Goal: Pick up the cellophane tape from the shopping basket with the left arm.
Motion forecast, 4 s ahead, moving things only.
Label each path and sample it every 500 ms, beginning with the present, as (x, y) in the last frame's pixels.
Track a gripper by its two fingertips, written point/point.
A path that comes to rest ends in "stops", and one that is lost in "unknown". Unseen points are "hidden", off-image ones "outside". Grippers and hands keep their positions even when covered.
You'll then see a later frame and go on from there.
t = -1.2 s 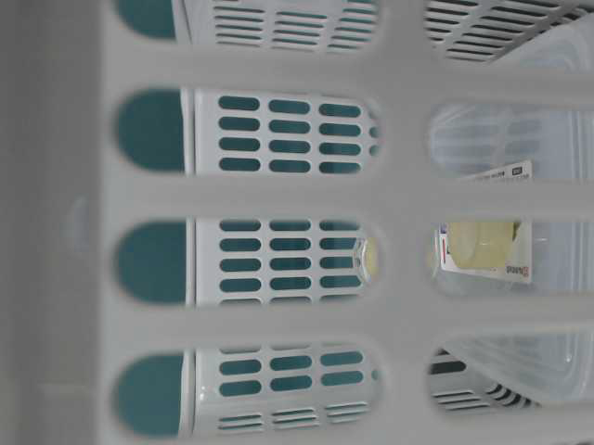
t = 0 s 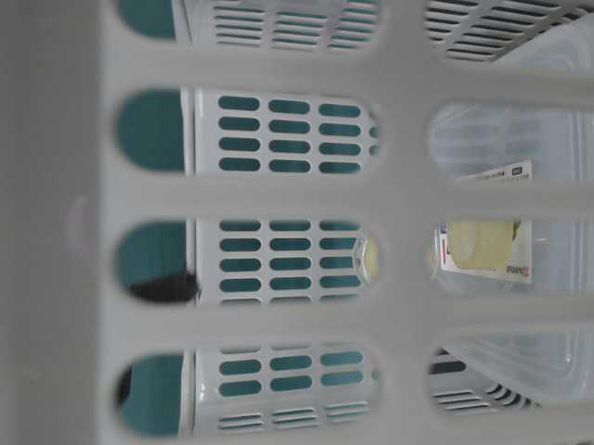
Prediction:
yellowish cellophane tape roll: (481, 229) (481, 229) (481, 229) (481, 229) (390, 218) (297, 207) (235, 206) (180, 208) (147, 209)
black robot gripper: (198, 281)/(193, 297) (289, 253)/(282, 250) (388, 231)/(378, 211) (523, 232)/(507, 210) (417, 223)/(405, 201) (307, 214)/(299, 192) outside outside outside

